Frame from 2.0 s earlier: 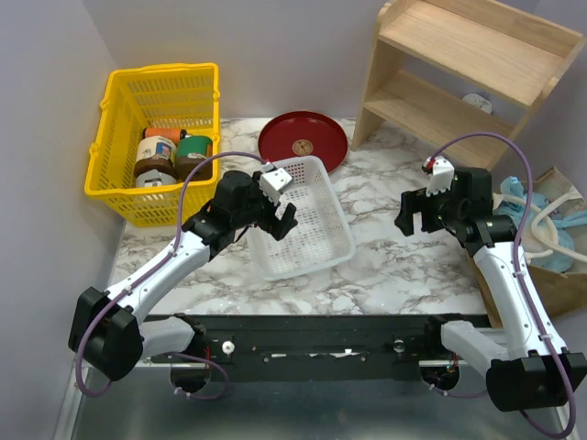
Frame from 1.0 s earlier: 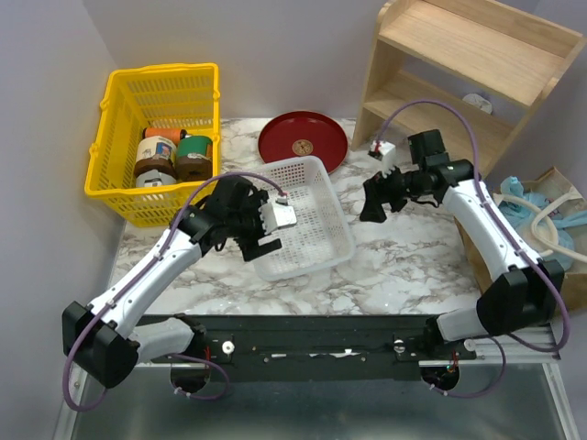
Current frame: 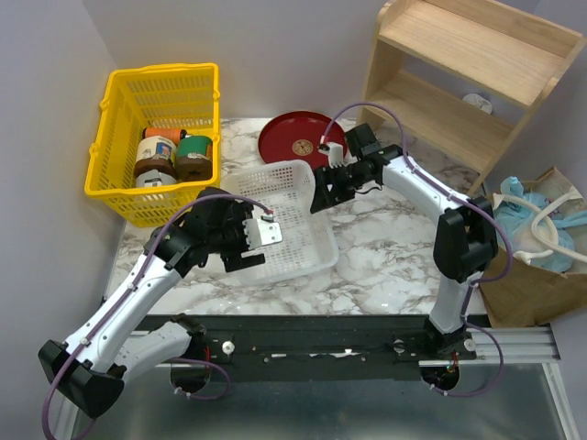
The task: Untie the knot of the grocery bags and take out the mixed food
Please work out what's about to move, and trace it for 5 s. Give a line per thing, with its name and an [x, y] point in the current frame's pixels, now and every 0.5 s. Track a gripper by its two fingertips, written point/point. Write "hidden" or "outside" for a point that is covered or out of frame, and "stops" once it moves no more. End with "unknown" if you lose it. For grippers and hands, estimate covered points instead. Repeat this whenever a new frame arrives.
brown tote bag with white handles: [530, 249] [530, 249] [527, 250] [513, 251] [498, 252] [465, 248] [427, 242] [411, 240] stops
light blue plastic grocery bag: [535, 229] [535, 229] [530, 230] [507, 231] [484, 233] [449, 231] [412, 227] [401, 219] [414, 199] [416, 203] [409, 214]
robot's left gripper: [244, 224]/[251, 257] [263, 192]/[274, 226] [280, 187]/[295, 218] [283, 198]/[297, 227] [281, 199]/[295, 229] [278, 196]/[294, 225] [281, 182]/[299, 211] [303, 164]/[320, 192] [308, 180]/[323, 210] [307, 186]/[321, 215] [305, 192]/[320, 221]
robot's right gripper: [310, 212]/[324, 208] [355, 188]/[378, 167] [459, 224]/[491, 216] [487, 231]/[487, 231] [418, 255]/[418, 255] [355, 248]/[355, 248] [367, 251]/[372, 217] [392, 239]/[405, 208] [438, 183]/[463, 159] [439, 208]/[465, 182] [437, 210]/[465, 185]

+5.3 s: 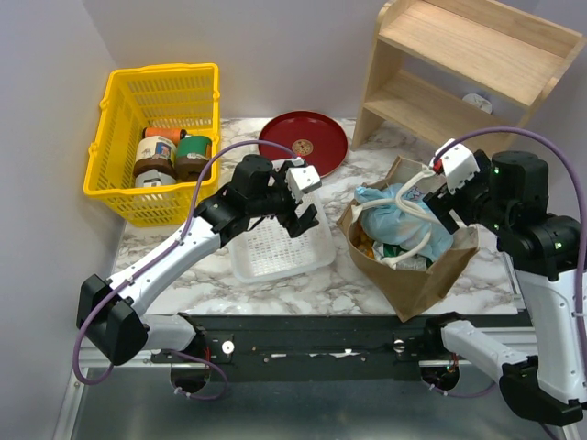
robot's left gripper: [305, 194]/[319, 222] [303, 200]/[317, 228] [302, 202]/[316, 230] [302, 202]/[316, 230] [300, 203]/[314, 232] [296, 204]/[309, 233] [294, 200]/[307, 230] [275, 182]/[290, 217] [243, 175]/[261, 209] [249, 182]/[267, 216] [263, 194]/[278, 226]
robot's right gripper: [439, 206]/[469, 180] [404, 214]/[426, 189] [459, 173]/[494, 152] [504, 177]/[546, 160] [435, 204]/[455, 192] [408, 202]/[420, 200] [400, 210]/[406, 206] [383, 212]/[387, 207] [348, 262]/[345, 244] [357, 194]/[372, 176] [381, 214]/[400, 191]

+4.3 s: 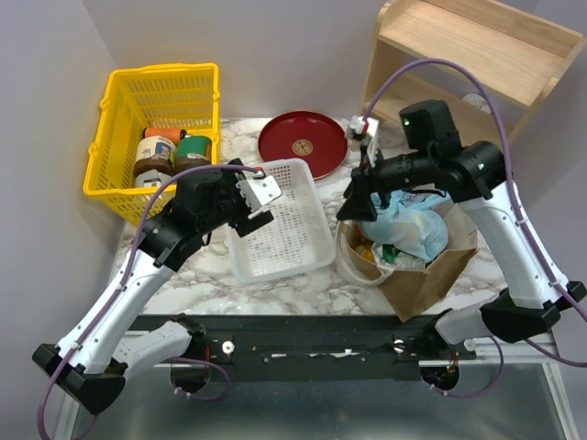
light blue plastic grocery bag: [404, 223] [403, 225] [402, 227] [405, 225] [413, 184] [364, 176] [330, 197] [331, 200] [335, 200] [337, 200] [331, 192]
robot's left gripper: [245, 179]/[263, 212] [259, 195]/[274, 228] [265, 193]/[280, 223] [267, 192]/[282, 222] [270, 191]/[286, 220] [182, 143]/[221, 158] [181, 129]/[219, 143] [271, 158]/[288, 188] [304, 175]/[310, 196] [313, 187]/[313, 187] [321, 173]/[321, 173]
robot's right gripper: [336, 216]/[343, 197] [372, 210]/[392, 189] [382, 227]/[398, 204] [396, 216]/[396, 216] [418, 162]/[418, 162] [342, 140]/[342, 140] [313, 194]/[313, 194] [306, 179]/[306, 179] [304, 180]/[304, 180] [335, 196]/[344, 170] [394, 192]/[414, 174]

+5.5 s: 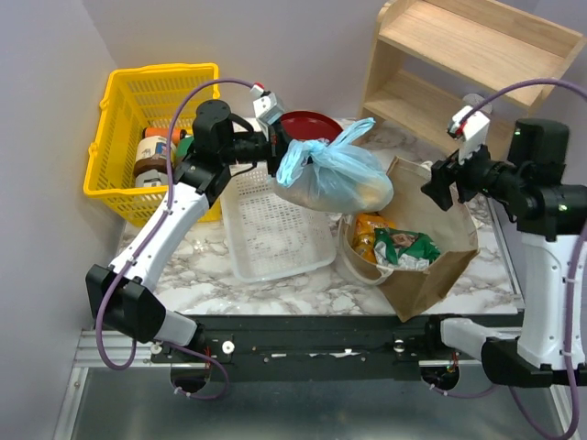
brown tote bag with white handles: [412, 238] [412, 238] [412, 238] [461, 248] [536, 268] [537, 268] stops
light blue plastic grocery bag: [332, 173] [330, 149] [326, 147] [330, 157] [374, 198] [374, 235] [371, 238] [371, 238] [372, 239] [366, 231] [360, 225]
robot's left gripper: [315, 155]/[315, 155] [313, 135]/[313, 135] [309, 131]/[309, 131] [311, 139]/[311, 139] [361, 181]/[361, 181] [348, 211]/[350, 236] [312, 202]/[320, 233] [354, 192]/[356, 209] [352, 233]/[352, 234] [334, 218]/[334, 218] [331, 202]/[336, 224]
robot's right gripper: [423, 186]/[446, 167] [448, 217]/[473, 204] [451, 223]/[469, 213] [542, 265]/[542, 265] [564, 257]/outside [525, 211]/[568, 195] [400, 234]/[408, 218] [387, 226]/[392, 215] [379, 234]/[381, 229] [399, 233]/[399, 233] [391, 230]/[402, 213]

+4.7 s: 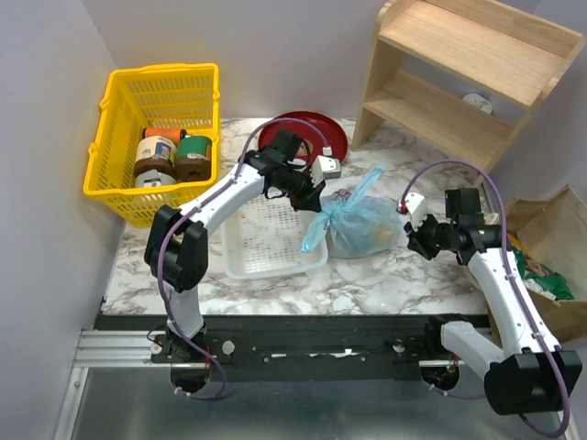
light blue plastic grocery bag: [358, 223] [361, 227] [362, 228] [362, 229] [361, 227] [359, 225] [359, 227] [360, 229] [360, 229] [378, 243] [388, 251]
robot's left gripper: [322, 211]/[322, 211] [334, 193]/[340, 219] [332, 201]/[335, 219] [330, 219]/[330, 219] [331, 225]/[331, 225] [322, 207]/[322, 207] [325, 213]/[325, 213] [323, 216]/[323, 216] [324, 213]/[324, 213] [321, 211]/[321, 211] [352, 221]/[352, 241]
robot's right gripper: [408, 246]/[408, 245] [380, 220]/[388, 205] [361, 223]/[366, 208] [352, 210]/[356, 201] [356, 211]/[356, 211] [405, 222]/[405, 221] [364, 221]/[369, 207] [350, 216]/[354, 201] [351, 216]/[351, 215] [391, 230]/[391, 230] [385, 242]/[385, 242]

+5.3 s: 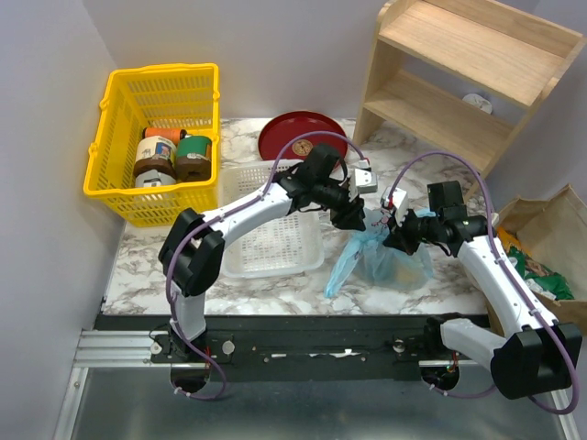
light blue plastic grocery bag: [386, 251] [386, 248] [392, 248] [400, 249] [396, 245] [386, 240] [372, 237] [376, 236] [381, 237] stops
robot's left gripper: [365, 218]/[366, 229] [363, 234]/[363, 235] [330, 210]/[330, 210] [337, 204]/[340, 226] [376, 209]/[377, 225] [347, 207]/[347, 207] [339, 218]/[339, 218] [342, 213]/[342, 213] [333, 223]/[333, 223] [332, 197]/[335, 218] [363, 218]/[360, 232]
robot's right gripper: [384, 242]/[384, 242] [383, 240]/[383, 240] [402, 235]/[402, 235] [405, 239]/[405, 239] [397, 227]/[397, 227] [405, 227]/[405, 227] [393, 216]/[403, 198] [384, 223]/[386, 220] [422, 218]/[424, 216] [409, 221]/[420, 205] [399, 211]/[402, 205]

